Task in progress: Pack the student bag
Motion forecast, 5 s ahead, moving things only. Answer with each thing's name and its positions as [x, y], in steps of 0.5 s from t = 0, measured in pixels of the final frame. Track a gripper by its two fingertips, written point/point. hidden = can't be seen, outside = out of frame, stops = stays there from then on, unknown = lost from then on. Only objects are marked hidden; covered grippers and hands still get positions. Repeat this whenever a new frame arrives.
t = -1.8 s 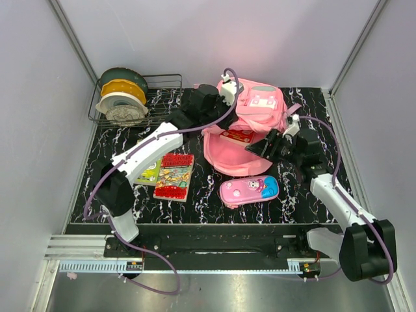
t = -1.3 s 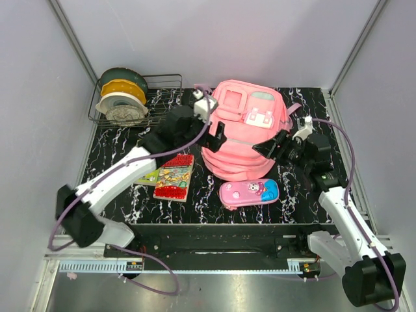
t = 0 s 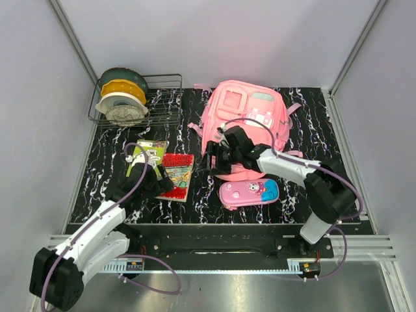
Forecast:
red illustrated book: [174, 177] [174, 177] [174, 177] [176, 176] [177, 174] [179, 172] [182, 170] [184, 169] [188, 166] [193, 163] [192, 162]
robot's left gripper: [153, 191]/[172, 183] [154, 187]/[173, 180] [150, 191]/[169, 183] [161, 186]/[179, 180] [165, 183]/[180, 178] [163, 183]/[181, 178] [167, 177]/[183, 173] [168, 177]/[180, 174] [173, 169]/[182, 167] [185, 167]/[191, 166] [185, 171]/[187, 171]
robot's right gripper: [197, 171]/[209, 174] [191, 176]/[203, 179] [188, 177]/[200, 180] [186, 177]/[197, 181] [191, 180]/[196, 181] [195, 179]/[195, 179] [197, 178]/[197, 178] [198, 178]/[198, 178] stops

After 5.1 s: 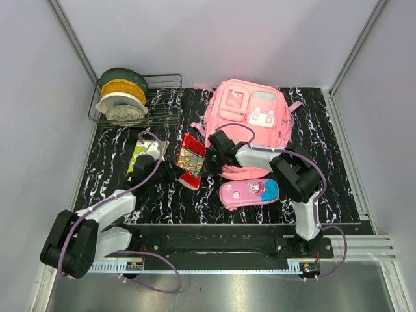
red illustrated book: [192, 162] [193, 163] [195, 165] [197, 166] [198, 166] [200, 167] [209, 160] [217, 168] [224, 158] [230, 147] [233, 139]
robot's left gripper: [183, 171]/[185, 171] [182, 173]/[185, 173] [185, 171]/[188, 171] [186, 175]/[188, 175] [184, 174]/[186, 174] [184, 174]/[187, 174] [190, 167]/[192, 168] [198, 174]/[199, 174] [209, 162]/[209, 161] [217, 147]/[218, 146] [220, 140]/[221, 138]
robot's right gripper: [200, 176]/[200, 176] [211, 159]/[221, 157] [241, 156]/[251, 150] [236, 166]/[244, 159] [237, 171]/[243, 166] [240, 165]/[240, 165] [241, 134]/[241, 134] [241, 121]/[241, 121] [231, 127]/[231, 127] [228, 128]/[228, 128] [225, 130]/[225, 130]

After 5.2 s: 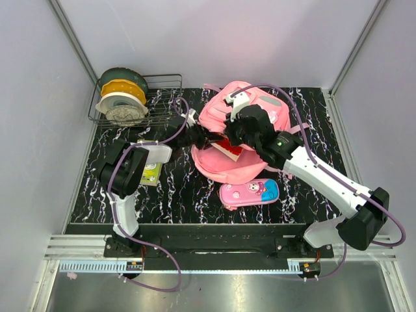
pink backpack: [240, 133] [244, 133] [243, 136] [243, 136] [243, 136] [243, 136] [242, 137] [247, 132] [251, 130] stops
red illustrated book: [233, 136] [235, 136] [235, 139] [236, 138] [237, 137] [237, 135] [238, 136] [243, 130] hidden hidden hidden
robot's left gripper: [222, 140]/[223, 138] [224, 139]/[232, 131] [216, 148]/[226, 140] [212, 151]/[217, 149] [216, 158]/[218, 157] [222, 143]/[224, 143] [213, 157]/[216, 156] [203, 148]/[214, 148] [173, 145]/[192, 146] [138, 156]/[158, 148] [122, 166]/[138, 152]
robot's right gripper: [225, 131]/[225, 131] [225, 130]/[225, 130] [225, 130]/[225, 130] [225, 130]/[225, 130] [224, 129]/[224, 129] [223, 131]/[223, 131] [224, 130]/[224, 130] [229, 124]/[229, 124] [228, 144]/[230, 143] [213, 137]/[225, 134] [184, 147]/[195, 148]

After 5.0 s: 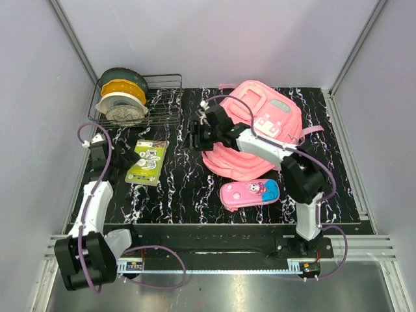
lime green book: [147, 162] [147, 162] [147, 162] [162, 160] [173, 161] [175, 161] [179, 163] stops
robot's left gripper: [122, 169]/[138, 155] [123, 172]/[138, 158] [130, 167]/[144, 154] [146, 164]/[159, 153] [159, 167]/[171, 158] [162, 167]/[173, 159] [162, 174]/[175, 166] [161, 177]/[175, 168] [171, 169]/[180, 162] [174, 171]/[179, 167] [176, 169]/[178, 168]
robot's right gripper: [182, 149]/[193, 150] [171, 154]/[182, 157] [163, 154]/[175, 158] [165, 156]/[176, 160] [185, 160]/[186, 160] [188, 161]/[188, 161] [189, 163]/[189, 163] [194, 159]/[194, 159] [192, 159]/[192, 159] [193, 159]/[193, 159] [193, 160]/[196, 161]

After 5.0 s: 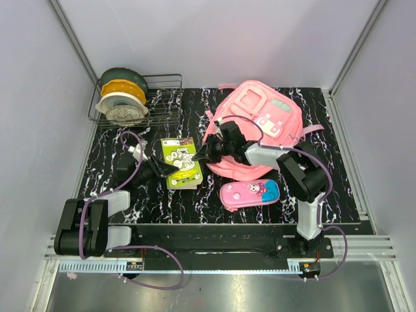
pink backpack: [252, 130] [252, 130] [252, 130] [252, 130] [252, 130] [252, 130] [252, 130] [254, 129] [252, 131] [247, 137] [245, 139]
lime green book: [182, 162] [174, 161] [183, 156] [183, 158] [183, 159] [184, 160] [185, 160] [192, 161] [200, 164] [216, 164] [224, 160]
robot's left gripper: [176, 169]/[178, 168] [169, 167]/[172, 165] [175, 161]/[178, 161] [176, 164]/[178, 163] [176, 164]/[179, 164] [176, 165]/[179, 164] [177, 164]/[179, 164] [184, 165]/[185, 165] [192, 172]/[193, 172] [209, 169]/[210, 168] [222, 152]/[222, 150]
robot's right gripper: [194, 160]/[195, 160] [202, 144]/[213, 144] [221, 156]/[229, 153] [219, 164]/[225, 161] [218, 165]/[226, 162] [219, 166]/[226, 163] [225, 162]/[225, 162] [233, 140]/[233, 140] [237, 126]/[237, 126] [232, 130]/[232, 130] [229, 134]/[229, 134]

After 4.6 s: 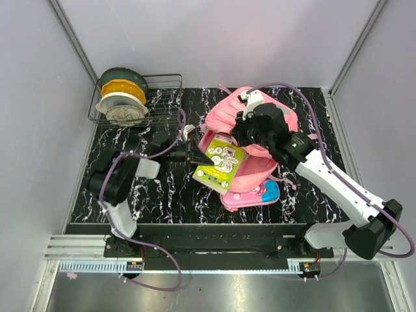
lime green book: [220, 164] [225, 159] [231, 154] [235, 151] [234, 152] [237, 153] [241, 153] [239, 151] [239, 151] [243, 149] [245, 144]
robot's left gripper: [214, 165]/[214, 162] [225, 150]/[226, 147] [227, 151]/[232, 143] [220, 158]/[227, 149] [219, 168]/[229, 161] [223, 168]/[226, 166] [223, 153]/[225, 152] [213, 156]/[225, 151] [217, 161]/[228, 157] [222, 158]/[224, 157] [229, 145]/[232, 144]

